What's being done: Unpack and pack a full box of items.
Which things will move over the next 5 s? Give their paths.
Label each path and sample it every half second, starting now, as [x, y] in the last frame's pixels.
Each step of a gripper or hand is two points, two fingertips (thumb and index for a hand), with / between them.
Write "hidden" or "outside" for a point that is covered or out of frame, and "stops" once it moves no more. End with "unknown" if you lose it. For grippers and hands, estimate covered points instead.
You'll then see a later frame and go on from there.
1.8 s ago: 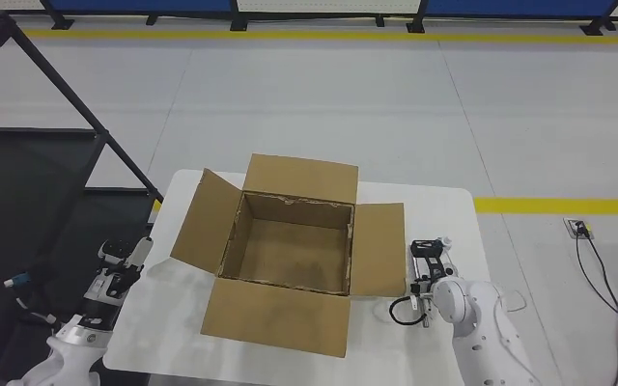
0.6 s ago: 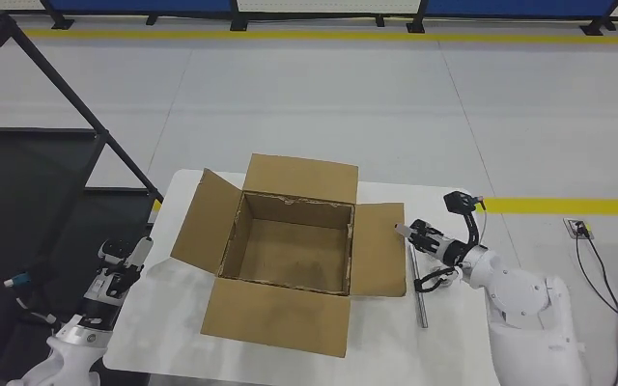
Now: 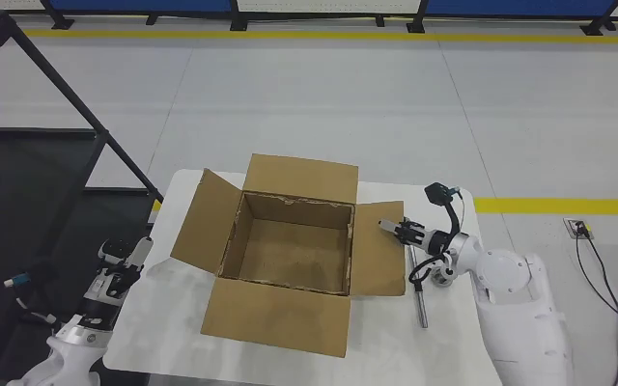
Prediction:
metal rod with black band: [418, 287] [418, 287] [418, 287] [418, 287] [418, 287] [418, 287] [418, 287] [418, 287] [418, 287] [421, 261] [424, 230]
robot's right gripper: [378, 222]/[391, 224] [366, 215]/[379, 218] [362, 210]/[383, 212] [407, 241]/[452, 237] [417, 256]/[467, 254] [404, 288]/[455, 278] [402, 284]/[427, 281] [406, 283]/[428, 281] [406, 283]/[423, 281] [413, 276]/[414, 276] [420, 226]/[422, 226]

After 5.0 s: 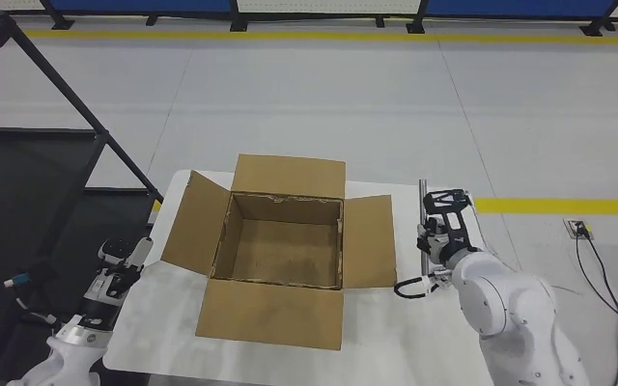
metal rod with black band: [424, 230] hidden hidden hidden hidden hidden hidden [292, 262] stops
robot's left gripper: [120, 242]/[149, 241] [116, 243]/[145, 240] [85, 255]/[112, 246] stops
robot's right gripper: [420, 226]/[422, 226] [323, 208]/[324, 208] [268, 231]/[269, 230] [282, 244]/[283, 243] [291, 255]/[291, 254] [286, 265]/[298, 251] [272, 259]/[289, 241] [246, 256]/[275, 226] [254, 265]/[290, 228] [368, 233]/[426, 215] [431, 247]/[489, 251]

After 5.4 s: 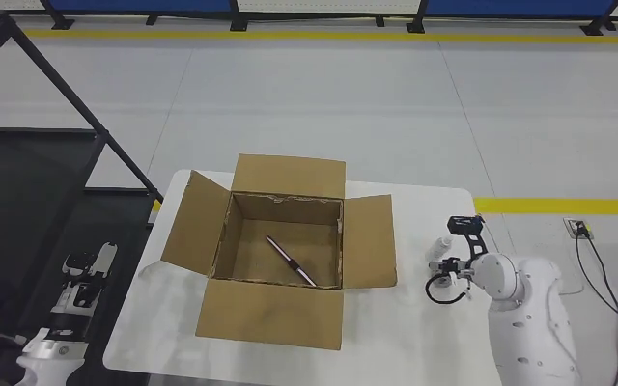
silver metal pulley: [444, 275] [444, 275] [447, 241] [386, 233] [304, 241] hidden hidden hidden [294, 245] stops
small white bottle: [438, 249] [438, 249] [432, 239] [430, 234] [430, 234] [430, 234] [430, 234] [430, 234] [430, 234] [430, 234] hidden
robot's right gripper: [427, 265]/[481, 267] [430, 271]/[465, 273] [446, 247]/[460, 248] [384, 225]/[398, 221] [291, 247]/[303, 238] [287, 239]/[299, 232] [293, 242]/[304, 236] [285, 244]/[307, 233] [265, 232]/[300, 213] [295, 230]/[342, 205] [402, 188]/[461, 196]

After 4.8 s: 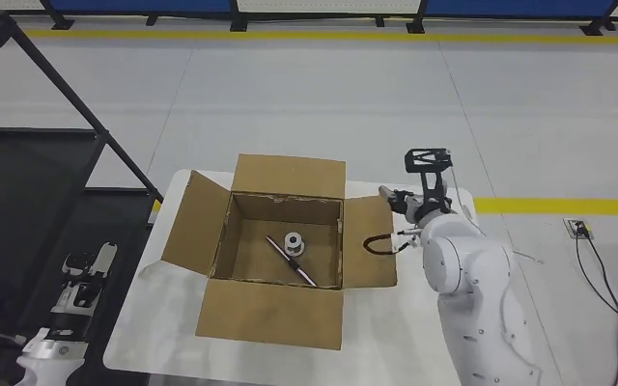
small white bottle: hidden [430, 234] [430, 233] [402, 224] [367, 214] hidden hidden hidden hidden [310, 251] [310, 251]
robot's left gripper: [85, 255]/[112, 246] [85, 255]/[112, 246] [85, 255]/[112, 246] [85, 255]/[112, 246] [85, 255]/[112, 246] [85, 255]/[112, 246] [85, 255]/[112, 246] [85, 255]/[112, 246] [85, 255]/[112, 246] [98, 254]/[132, 243] [108, 246]/[147, 236]
robot's right gripper: [376, 190]/[439, 187] [412, 206]/[465, 215] [413, 220]/[457, 228] [428, 218]/[439, 220] [386, 192]/[399, 191] [303, 249]/[313, 241] [302, 245]/[311, 238] [299, 247]/[317, 235] [295, 244]/[317, 230] [287, 256]/[335, 226] [288, 266]/[336, 234]

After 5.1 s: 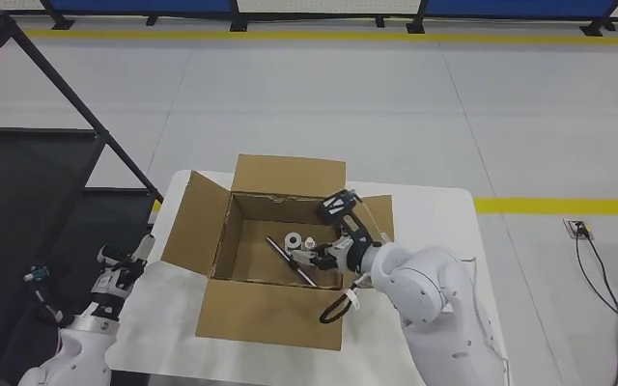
robot's left gripper: [115, 247]/[152, 237] [166, 238]/[192, 229] [189, 240]/[220, 240] [211, 240]/[242, 240] [219, 238]/[251, 233] [221, 240]/[253, 232] [202, 234]/[231, 226] [159, 278]/[178, 281] [200, 317]/[214, 338] [205, 317]/[207, 338] [201, 301]/[201, 316]
robot's right gripper: [290, 257]/[338, 227] [365, 222]/[401, 216] [377, 220]/[399, 224] [357, 224]/[369, 221] [312, 224]/[331, 219] [288, 240]/[322, 223] [288, 240]/[322, 224] [295, 227]/[326, 210] [316, 194]/[350, 192] [327, 174]/[361, 183] [318, 175]/[345, 186]

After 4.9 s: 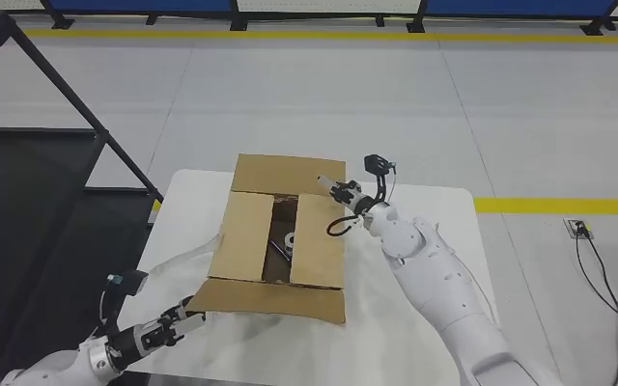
clear tape strip: [185, 256] [185, 256] [185, 256] [185, 256] [185, 256] [185, 256] [185, 256] [185, 256] [180, 252] [166, 244] [148, 229]
robot's left gripper: [202, 304]/[201, 320] [198, 287]/[196, 294] [201, 263]/[206, 253] [214, 250]/[232, 239] [220, 245]/[246, 237] [187, 237]/[204, 221] [147, 262]/[158, 236] [176, 288]/[180, 256] [195, 264]/[180, 225] [182, 244]/[160, 209] [165, 229]/[151, 199]
robot's right gripper: [318, 178]/[348, 188] [324, 164]/[343, 174] [323, 169]/[337, 172] [316, 195]/[330, 202] [303, 199]/[319, 218] [306, 212]/[320, 232] stops

